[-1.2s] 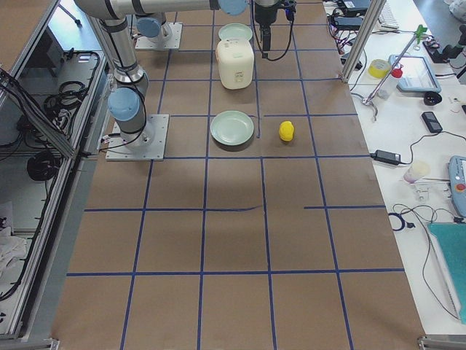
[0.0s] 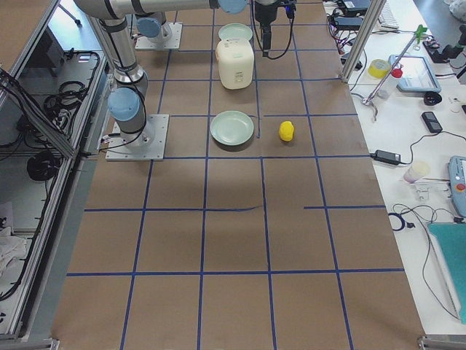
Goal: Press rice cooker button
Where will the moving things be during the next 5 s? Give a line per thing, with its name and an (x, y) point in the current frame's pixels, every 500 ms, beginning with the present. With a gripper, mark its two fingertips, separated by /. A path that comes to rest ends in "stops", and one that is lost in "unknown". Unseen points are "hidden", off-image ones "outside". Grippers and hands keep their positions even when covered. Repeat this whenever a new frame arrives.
black gripper: (264, 50)/(269, 50) (262, 46)/(266, 46) (259, 42)/(262, 42) (256, 38)/(259, 38) (255, 38)/(258, 38) (253, 37)/(256, 37) (250, 39)/(253, 39) (247, 41)/(250, 41) (242, 44)/(245, 44) (238, 46)/(241, 46) (236, 48)/(239, 48)

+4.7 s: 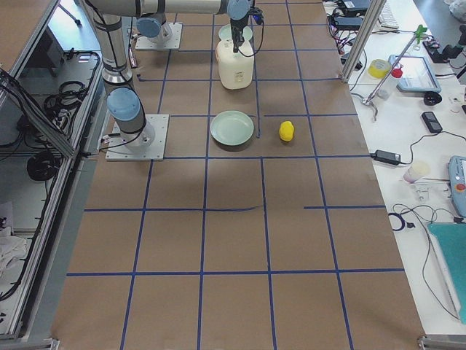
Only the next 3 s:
cream rice cooker: (235, 64) (235, 64) (235, 63) (235, 58) (234, 52) stops
black gripper: (236, 47)/(239, 47) (236, 48)/(239, 48) (236, 49)/(239, 49) (245, 48)/(249, 48) (258, 47)/(261, 47) (260, 49)/(264, 49) (261, 50)/(264, 50)

